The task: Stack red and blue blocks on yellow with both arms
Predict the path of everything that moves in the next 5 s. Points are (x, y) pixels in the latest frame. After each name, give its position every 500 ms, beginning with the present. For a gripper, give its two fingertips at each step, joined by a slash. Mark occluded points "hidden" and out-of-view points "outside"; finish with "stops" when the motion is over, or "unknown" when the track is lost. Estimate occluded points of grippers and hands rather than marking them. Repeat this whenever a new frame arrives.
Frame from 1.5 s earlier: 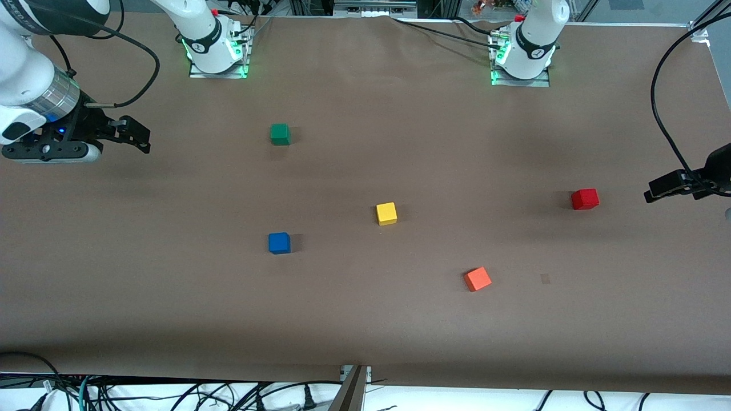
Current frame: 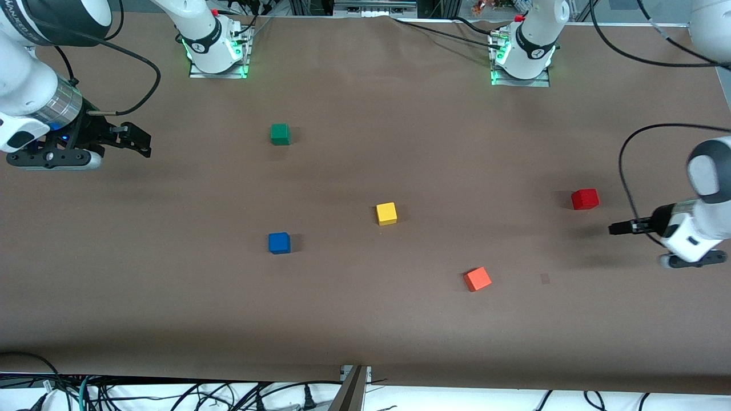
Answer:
robot's left gripper: (610, 227)/(642, 223) (579, 219)/(607, 216) (577, 205)/(605, 202) (579, 196)/(595, 196) (581, 200)/(597, 200) (533, 220)/(552, 221) (413, 214)/(433, 213) (383, 209)/(402, 207) (377, 203)/(395, 201) (376, 204)/(394, 202) (389, 225)/(422, 217)
robot's right gripper: (106, 155)/(148, 155) (109, 156)/(150, 156) (110, 155)/(151, 155) (110, 155)/(151, 155) (111, 155)/(153, 155) (115, 154)/(156, 154) (115, 153)/(155, 153) (113, 152)/(154, 152) (114, 153)/(155, 153) (129, 169)/(169, 168) (158, 200)/(195, 199)

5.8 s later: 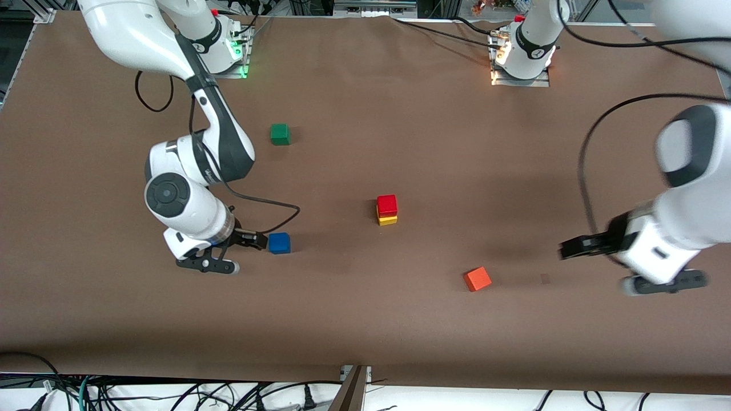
blue block: (279, 242) (279, 242) (279, 242) (279, 242) hidden hidden hidden hidden hidden (362, 205) (376, 195)
robot's left gripper: (555, 253)/(594, 248) (629, 224)/(671, 221) (623, 218)/(664, 215) (605, 188)/(650, 189) (601, 169)/(644, 169) stops
robot's right gripper: (225, 241)/(258, 246) (254, 250)/(286, 254) (264, 251)/(294, 254) (272, 250)/(291, 251) (264, 242)/(283, 244) (284, 227)/(303, 231) (301, 223)/(321, 227) (309, 225)/(328, 229) (316, 226)/(335, 230) (343, 212)/(362, 216) (363, 197)/(382, 201)

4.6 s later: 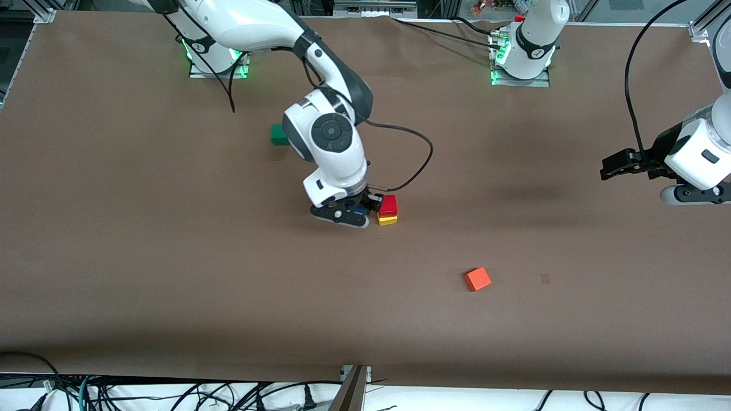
blue block: (362, 205) (378, 193) hidden hidden hidden hidden (388, 204) stops
robot's right gripper: (348, 208)/(367, 213) (366, 194)/(385, 199) (374, 191)/(393, 196) (378, 208)/(397, 212) (376, 217)/(394, 222) (376, 217)/(395, 221) (377, 214)/(395, 218) (375, 208)/(400, 214) (371, 203)/(401, 211) (354, 196)/(386, 207) (280, 211)/(316, 223)

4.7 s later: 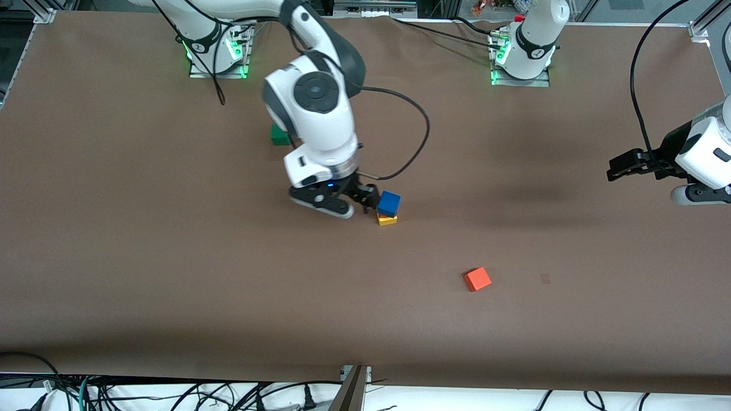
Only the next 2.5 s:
robot's right gripper: (330, 199)/(365, 211) (257, 211)/(293, 223) (203, 211)/(240, 224) (149, 186)/(188, 197) (94, 152)/(133, 158) unknown

